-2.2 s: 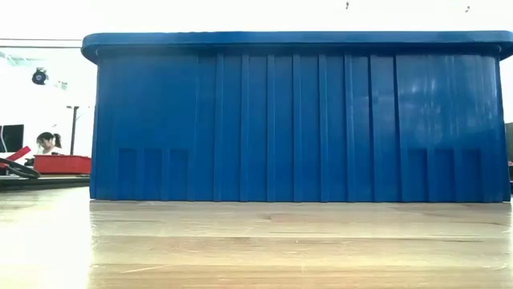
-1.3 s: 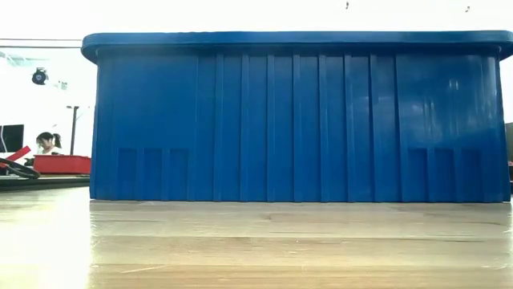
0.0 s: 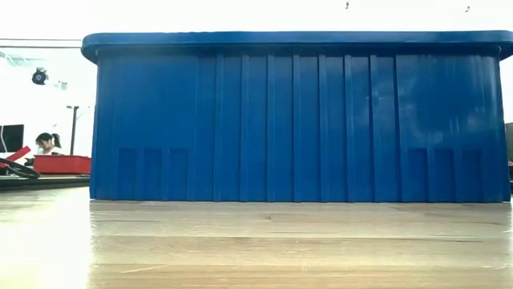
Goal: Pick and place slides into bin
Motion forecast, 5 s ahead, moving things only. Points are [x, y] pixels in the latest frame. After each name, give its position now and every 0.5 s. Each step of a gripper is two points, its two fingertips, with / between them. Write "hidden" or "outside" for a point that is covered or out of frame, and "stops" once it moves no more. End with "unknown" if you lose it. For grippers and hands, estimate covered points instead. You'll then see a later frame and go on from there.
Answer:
right gripper: outside outside outside outside outside outside outside [337, 108]/[343, 108] [330, 149]/[337, 149] [327, 161]/[337, 161] [327, 151]/[342, 151]

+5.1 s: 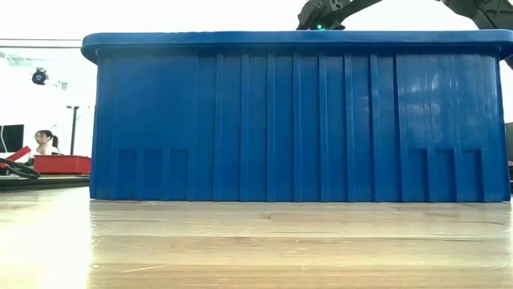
right gripper: [327, 149]/[343, 149] [324, 154]/[342, 154] [322, 152]/[341, 152] [322, 115]/[341, 115] [322, 92]/[341, 92] outside [407, 0]/[431, 22] [406, 14]/[427, 34] [409, 18]/[426, 42] [412, 13]/[427, 44] [409, 19]/[422, 50]

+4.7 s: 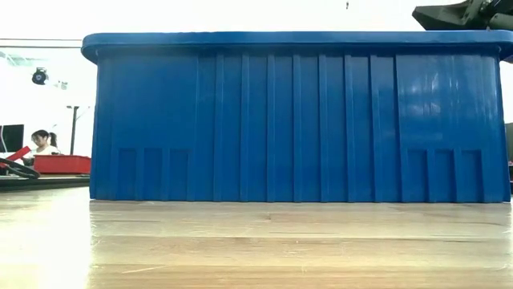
left gripper: outside outside [154, 0]/[139, 26] [126, 0]/[117, 27] [113, 4]/[105, 39] [118, 17]/[112, 46] [122, 22]/[116, 44] [124, 24]/[119, 41] [125, 27]/[122, 38] stops
right gripper: [413, 13]/[426, 45] [407, 23]/[419, 53] [404, 27]/[416, 56] [404, 25]/[415, 55] [400, 26]/[411, 55] [399, 26]/[409, 51] [399, 27]/[407, 47] [400, 28]/[405, 43] [400, 29]/[404, 39] stops

